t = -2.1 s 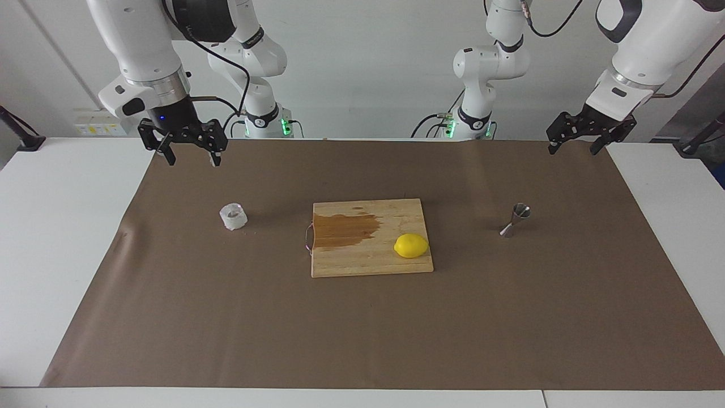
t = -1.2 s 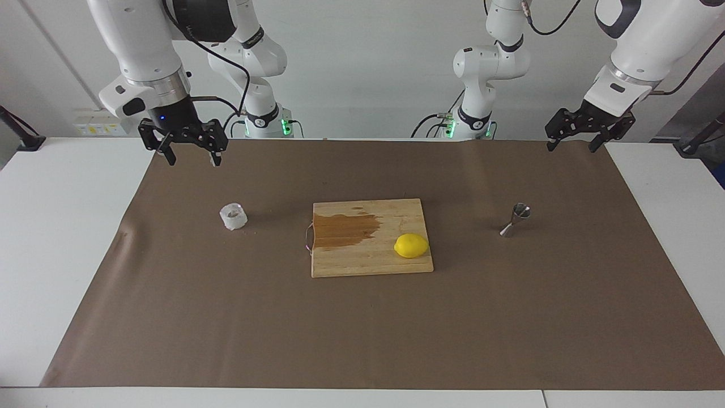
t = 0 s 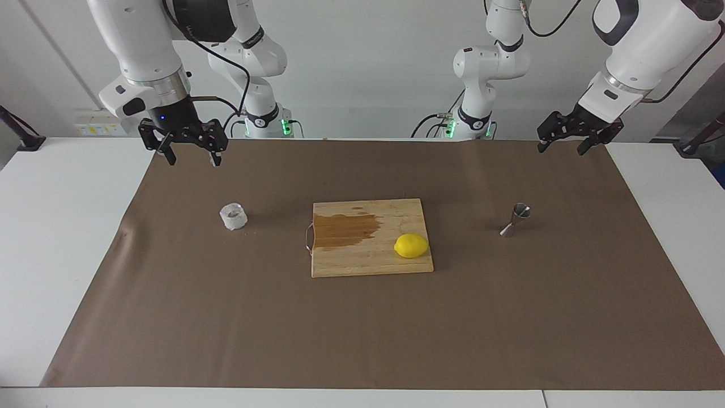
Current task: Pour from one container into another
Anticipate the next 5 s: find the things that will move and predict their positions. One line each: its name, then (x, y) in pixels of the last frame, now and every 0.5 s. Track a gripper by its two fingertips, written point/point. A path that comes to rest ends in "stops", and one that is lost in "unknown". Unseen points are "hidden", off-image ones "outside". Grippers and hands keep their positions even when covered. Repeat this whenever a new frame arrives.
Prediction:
robot's left gripper: (543, 149)/(580, 151) (543, 173)/(565, 173) (543, 194)/(553, 183) (539, 207)/(539, 185) (534, 214)/(532, 188) (533, 221)/(530, 195) (528, 224)/(526, 198) (527, 223)/(525, 198) (525, 222)/(523, 199) (521, 218)/(520, 203) (521, 217)/(520, 203)

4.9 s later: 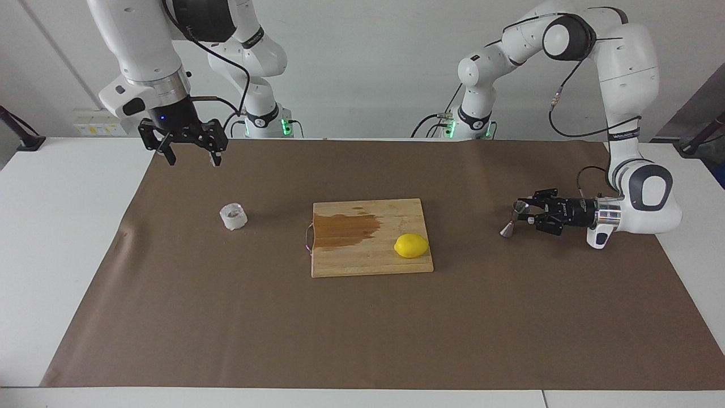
metal jigger: (514, 220) (510, 219) (481, 207) (421, 209) (377, 209) (350, 210) (332, 207) stops
robot's left gripper: (521, 217)/(520, 203) (518, 216)/(517, 203) (492, 202)/(493, 188) (429, 207)/(430, 192) (378, 208)/(380, 192) (338, 209)/(338, 193) (329, 208)/(329, 192) (330, 210)/(330, 195) (333, 214)/(333, 188) (331, 199)/(333, 173) (373, 205)/(377, 182)
robot's right gripper: (175, 162)/(217, 162) (175, 162)/(217, 162) (175, 162)/(217, 162) (175, 162)/(217, 162) (175, 162)/(217, 162) (176, 162)/(218, 162) (177, 162)/(219, 162) (178, 162)/(220, 162) (182, 167)/(224, 161) (191, 184)/(228, 166) (198, 186)/(228, 164)

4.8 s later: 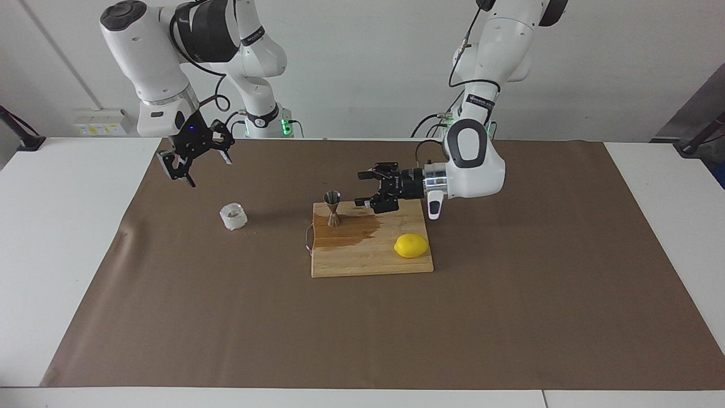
small translucent white cup: (233, 216) (233, 216) (233, 216) (233, 216) (233, 216) (233, 216) (236, 215) (249, 210) (263, 205) (287, 199) (307, 196)
robot's left gripper: (355, 202)/(357, 178) (391, 206)/(400, 188) (415, 203)/(433, 195) (446, 206)/(475, 206) (491, 204)/(527, 209) (525, 183)/(564, 188) (537, 153)/(576, 156) (542, 143)/(581, 146) stops
robot's right gripper: (194, 184)/(228, 163) (205, 193)/(229, 167) (209, 210)/(224, 182) (214, 221)/(223, 194) (218, 225)/(225, 199) (227, 227)/(234, 202) (232, 224)/(236, 211) (233, 223)/(238, 210) (269, 211)/(274, 197) (296, 203)/(302, 191) (303, 203)/(306, 193)

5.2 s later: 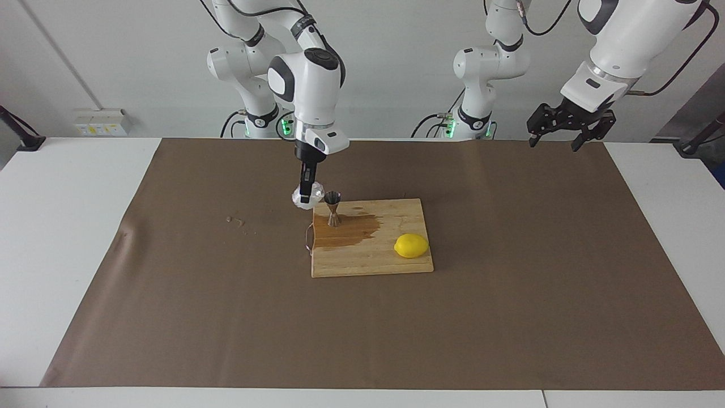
small translucent white cup: (308, 195) (310, 192) (311, 192) (312, 192) (317, 190) (315, 192) (315, 192) (314, 192) (312, 192) (297, 196) (262, 202)
robot's right gripper: (305, 202)/(307, 191) (305, 198)/(306, 188) (312, 197)/(311, 187) (311, 198)/(310, 188) (317, 196)/(315, 187) (314, 197)/(313, 188) (315, 196)/(313, 188) (313, 197)/(313, 188) (308, 199)/(309, 188) (289, 206)/(292, 194) (263, 212)/(266, 198)

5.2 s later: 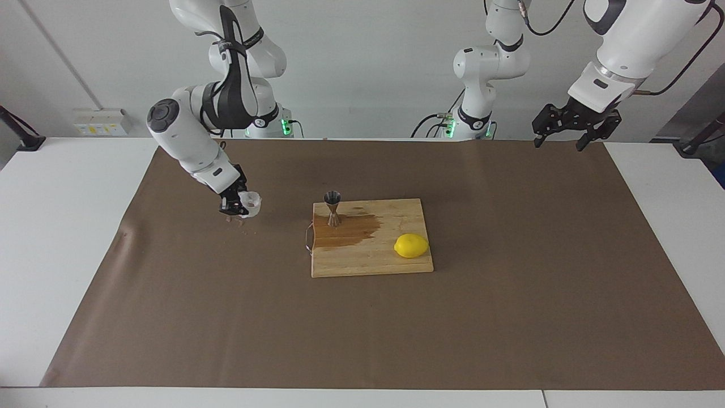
small translucent white cup: (247, 204) (230, 206) (206, 210) stops
robot's right gripper: (248, 213)/(251, 199) (209, 213)/(211, 200) (202, 221)/(204, 204) (195, 216)/(201, 191) (178, 211)/(196, 184) (219, 205)/(247, 178) (229, 187)/(266, 169) (198, 159)/(245, 156) (189, 153)/(234, 154) (184, 151)/(228, 153) (174, 145)/(217, 147)

